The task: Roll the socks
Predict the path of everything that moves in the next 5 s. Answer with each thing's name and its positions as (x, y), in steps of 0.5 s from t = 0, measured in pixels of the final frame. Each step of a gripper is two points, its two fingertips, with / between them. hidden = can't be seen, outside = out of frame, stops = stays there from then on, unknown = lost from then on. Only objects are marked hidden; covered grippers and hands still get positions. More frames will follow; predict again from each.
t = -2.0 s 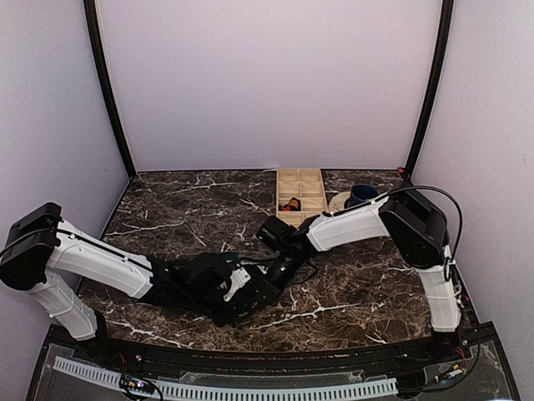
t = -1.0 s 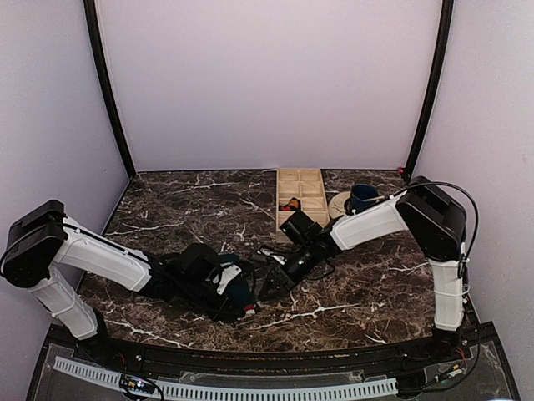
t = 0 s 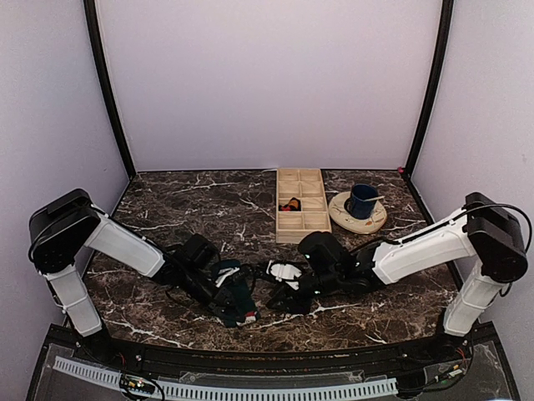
robot's left gripper: (242, 321)/(242, 321) (240, 323)/(241, 323) (240, 324)/(240, 324) (239, 325)/(240, 325) (235, 320)/(239, 320) (219, 297)/(227, 298) (200, 282)/(209, 283) (205, 287)/(213, 291) (218, 306)/(225, 314) (229, 310)/(236, 321) (230, 306)/(237, 319)
robot's right gripper: (267, 307)/(270, 297) (252, 329)/(253, 314) (249, 330)/(249, 316) (248, 327)/(248, 319) (247, 322)/(247, 320) (242, 319)/(242, 318) (240, 317)/(240, 316) (241, 315)/(241, 314) stops

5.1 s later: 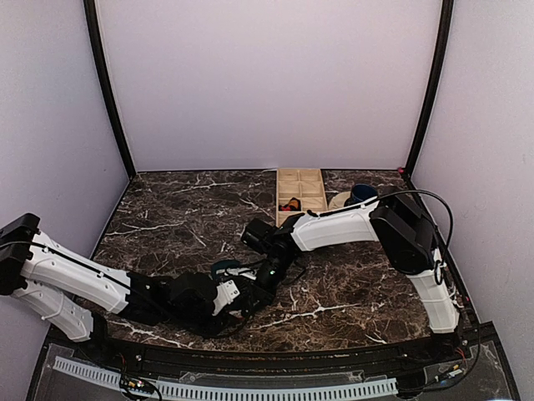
dark green sock: (229, 290) (230, 291) (230, 291) (230, 292) (229, 293) (230, 295) (233, 297) (237, 299) (239, 301) stops
robot's left gripper: (230, 307)/(237, 321) (231, 309)/(238, 321) (235, 318)/(237, 321) (234, 317)/(235, 320) (229, 316)/(231, 318) (233, 321)/(234, 323) (237, 323)/(238, 325) (240, 326)/(241, 327) (242, 327)/(243, 328) (244, 330)/(245, 331) (244, 332)/(245, 332)
robot's right gripper: (245, 315)/(245, 315) (246, 316)/(246, 316) (247, 317)/(247, 317) (246, 318)/(247, 315) (249, 314)/(251, 311) (251, 301)/(253, 298) (260, 289)/(263, 284) (262, 298)/(265, 288) (256, 323)/(257, 308) (255, 331)/(255, 316) (256, 335)/(256, 322)

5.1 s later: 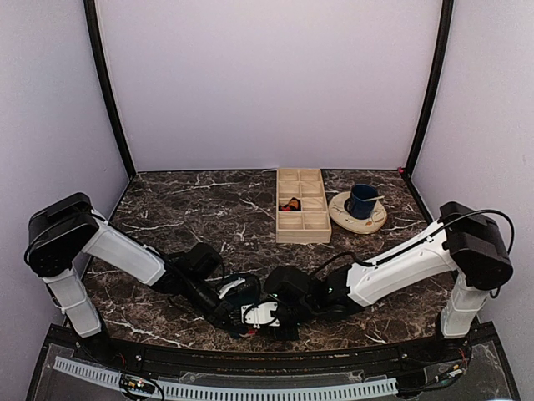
dark green sock: (239, 303) (239, 303) (243, 299) (243, 299) (245, 299) (247, 300) (248, 300) (249, 301) stops
robot's left gripper: (244, 331)/(245, 332) (243, 331)/(244, 332) (235, 318)/(240, 321) (224, 304)/(230, 308) (224, 303)/(230, 309) (232, 314)/(238, 324) (239, 318)/(244, 331) (242, 319)/(246, 329) (246, 323)/(247, 325) (253, 328)/(254, 330) (253, 326)/(253, 327)
robot's right gripper: (257, 335)/(256, 323) (255, 332)/(255, 330) (250, 329)/(250, 327) (251, 326)/(251, 325) (254, 325)/(254, 324) (254, 324)/(255, 324) (256, 325)/(257, 325) (258, 326)/(258, 326) (260, 325)/(260, 324) (269, 321)/(271, 319) (277, 308)/(279, 306)

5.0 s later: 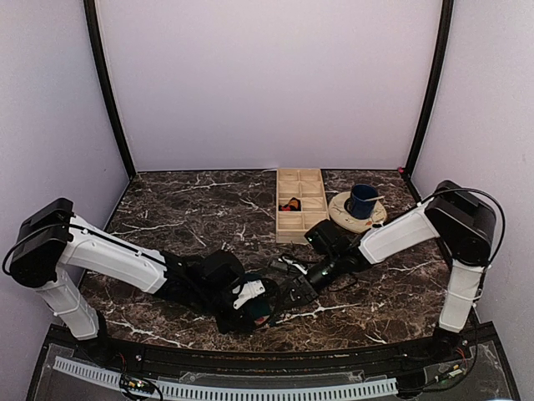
dark green sock: (253, 302) (253, 306) (253, 311) (250, 311) (248, 312) (246, 311) (243, 308) (241, 306) (239, 304) stops
robot's left gripper: (253, 326)/(254, 327) (252, 328)/(253, 329) (250, 330)/(250, 331) (246, 331)/(247, 332) (245, 333)/(245, 333) (243, 333)/(244, 334) (238, 314)/(241, 317) (222, 296)/(228, 300) (215, 293)/(221, 298) (214, 296)/(221, 305) (231, 311)/(237, 322)
robot's right gripper: (278, 308)/(280, 305) (290, 302)/(293, 297) (277, 326)/(279, 313) (263, 339)/(264, 324) (260, 338)/(259, 323) (258, 333)/(258, 330) (257, 330)/(257, 327) (256, 327)/(256, 325) (250, 324)/(250, 322) stops

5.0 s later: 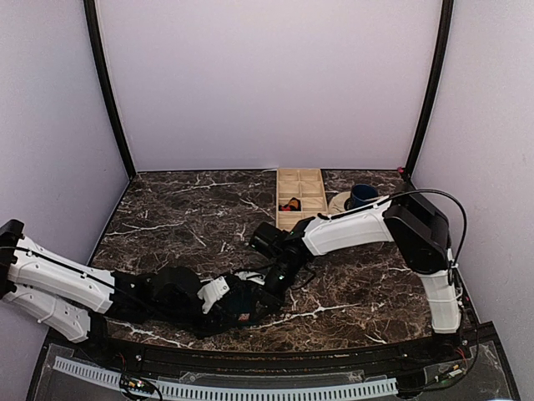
dark green sock: (239, 302) (239, 302) (240, 302) (240, 303) (238, 305) (235, 307) (233, 310) (235, 313) (233, 316) (233, 318) (230, 319)
robot's left gripper: (230, 311)/(236, 322) (234, 315)/(239, 328) (236, 318)/(239, 325) (240, 323)/(241, 325) (240, 323)/(241, 325) (233, 321)/(234, 322) (233, 322)/(234, 323) (235, 327)/(236, 327) (237, 332)/(238, 332) (237, 334)/(238, 334) (233, 331)/(236, 332)
robot's right gripper: (252, 320)/(252, 319) (253, 320)/(253, 319) (253, 321)/(253, 320) (254, 320)/(256, 318) (258, 313)/(260, 311) (263, 300)/(265, 296) (261, 304)/(263, 294) (252, 324)/(253, 306) (250, 335)/(249, 318) (251, 334)/(250, 324) (245, 331)/(244, 327)

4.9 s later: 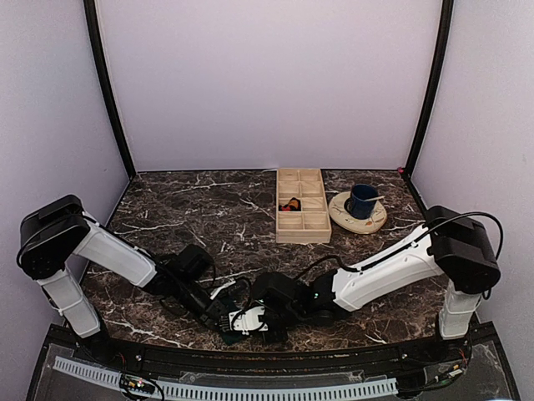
dark green sock: (232, 320) (222, 314) (224, 306) (234, 297) (241, 292) (239, 298) (239, 300) (239, 302) stops
robot's left gripper: (236, 334)/(237, 334) (221, 293)/(229, 295) (205, 278)/(215, 281) (201, 278)/(212, 281) (210, 281)/(220, 286) (217, 289)/(225, 297) (226, 302)/(233, 313) (229, 299)/(237, 314) (233, 301)/(242, 318) (238, 305)/(243, 314) (242, 309)/(243, 311)
robot's right gripper: (246, 332)/(246, 327) (240, 325)/(241, 322) (238, 317)/(239, 314) (247, 306)/(249, 303) (250, 304)/(252, 302) (250, 309)/(251, 306) (249, 311)/(251, 309) stops

